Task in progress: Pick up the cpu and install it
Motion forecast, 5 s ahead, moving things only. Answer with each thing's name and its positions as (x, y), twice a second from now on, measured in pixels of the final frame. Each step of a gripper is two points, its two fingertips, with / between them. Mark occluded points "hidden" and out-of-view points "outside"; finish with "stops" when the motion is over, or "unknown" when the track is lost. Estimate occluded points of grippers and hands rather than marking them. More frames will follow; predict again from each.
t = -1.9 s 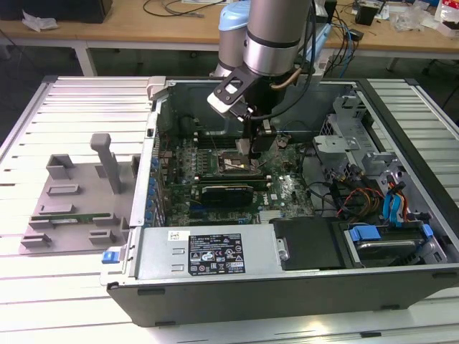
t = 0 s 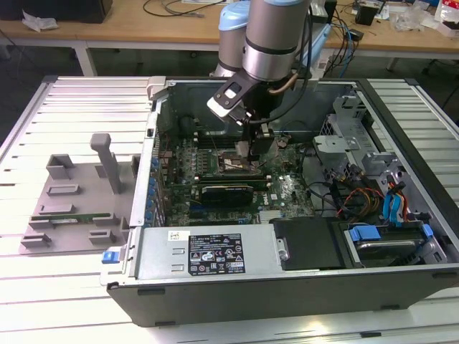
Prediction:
silver square CPU: (248, 149) (247, 150) (245, 150) (245, 150) (244, 149) (243, 150) (242, 150) (241, 152) (240, 153) (237, 155) (236, 157)
gripper: (251, 160)/(246, 144) (249, 160)/(244, 144) (247, 161)/(243, 146) (246, 160)/(242, 145) (246, 159)/(242, 144) (245, 159)/(241, 144) (245, 160)/(241, 145) (243, 160)/(240, 146) (241, 163)/(238, 148) (237, 166)/(234, 152) (237, 168)/(234, 153)

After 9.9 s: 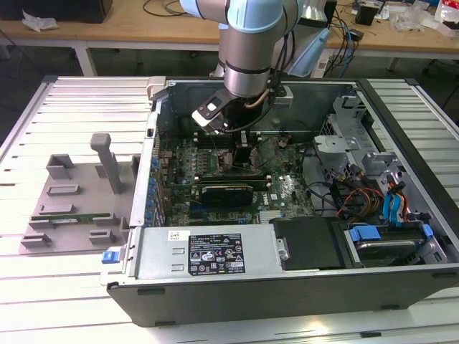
gripper: (236, 169)/(234, 155) (236, 170)/(234, 155) (237, 167)/(234, 151) (236, 161)/(234, 150) (236, 157)/(235, 153) (236, 151)/(236, 151) (236, 147)/(236, 147) (237, 144)/(237, 144) (237, 141)/(237, 141) (237, 134)/(236, 134) (237, 130)/(237, 130)

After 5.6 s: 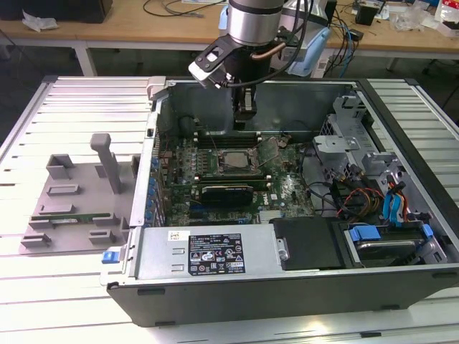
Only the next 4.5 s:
gripper: (238, 129)/(238, 129) (238, 129)/(238, 129) (247, 129)/(246, 129) (258, 129)/(258, 129) (268, 129)/(268, 129) (274, 129)/(274, 128) (280, 129)/(280, 128) (285, 128)/(285, 128) (291, 128)/(291, 128) (298, 129)/(298, 129)

